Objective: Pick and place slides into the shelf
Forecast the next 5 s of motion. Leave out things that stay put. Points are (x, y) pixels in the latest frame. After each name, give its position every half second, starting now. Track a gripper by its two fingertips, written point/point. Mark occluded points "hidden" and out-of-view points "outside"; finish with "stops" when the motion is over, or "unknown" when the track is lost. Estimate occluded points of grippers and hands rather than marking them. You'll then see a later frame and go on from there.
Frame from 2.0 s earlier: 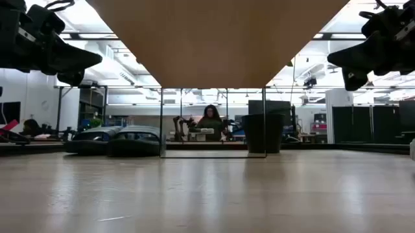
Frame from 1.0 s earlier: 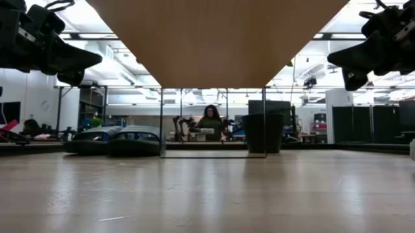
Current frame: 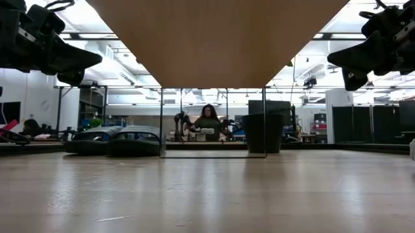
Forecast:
left gripper: (102, 60)/(102, 57) (102, 60)/(102, 57) (102, 60)/(102, 57) (102, 60)/(102, 57) (102, 60)/(102, 57) (102, 60)/(102, 57) (103, 51)/(103, 49) (103, 21)/(102, 18) outside outside outside
right gripper: (327, 60)/(327, 57) (327, 60)/(327, 57) (327, 60)/(327, 57) (326, 59)/(327, 56) (327, 58)/(327, 54) (326, 58)/(326, 55) (325, 53)/(326, 50) (325, 30)/(326, 27) outside outside outside

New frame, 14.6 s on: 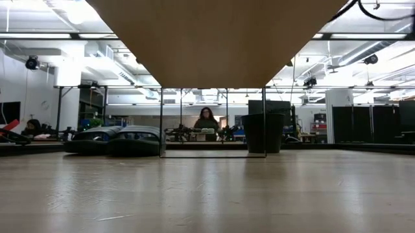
white shoe: hidden hidden hidden (362, 14) (349, 7) (344, 4) hidden hidden hidden hidden hidden

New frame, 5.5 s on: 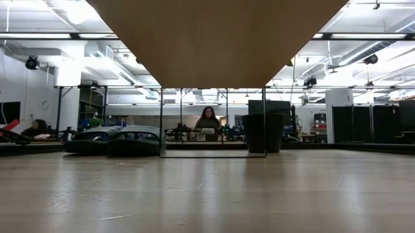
left gripper: outside outside outside outside outside (144, 6)/(145, 0) (141, 9)/(142, 2) (138, 15)/(139, 8) (134, 25)/(135, 18) (129, 37)/(131, 30) (130, 36)/(131, 29)

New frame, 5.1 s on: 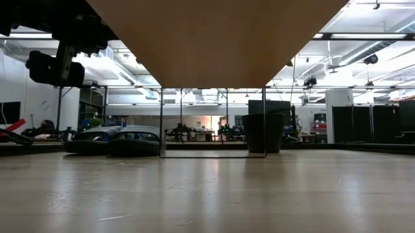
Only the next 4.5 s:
white shoe: (130, 18) (130, 21) (126, 34) stops
left gripper: (130, 35)/(132, 28) (130, 39)/(131, 32) (126, 52)/(128, 44) (124, 58)/(128, 42) (123, 63)/(129, 33) (118, 67)/(126, 24) (102, 63)/(111, 16) (77, 56)/(89, 5) (37, 59)/(50, 5) outside

